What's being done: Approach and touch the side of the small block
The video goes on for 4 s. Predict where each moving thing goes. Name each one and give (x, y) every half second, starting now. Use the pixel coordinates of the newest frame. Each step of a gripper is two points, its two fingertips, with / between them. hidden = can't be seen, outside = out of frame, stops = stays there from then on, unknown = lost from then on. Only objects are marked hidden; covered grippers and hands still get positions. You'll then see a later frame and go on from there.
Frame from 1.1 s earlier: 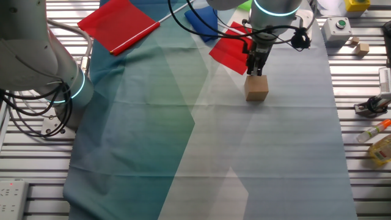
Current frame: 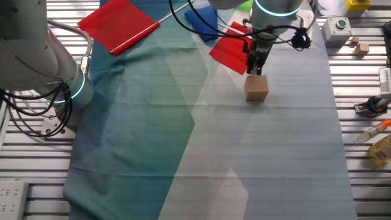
gripper: (251, 73)/(251, 73) (240, 75)/(240, 75) (230, 84)/(230, 84) (235, 89)/(235, 89) (242, 88)/(242, 88) (247, 88)/(247, 88) (246, 87)/(246, 87) (246, 86)/(246, 86) (243, 83)/(243, 83)

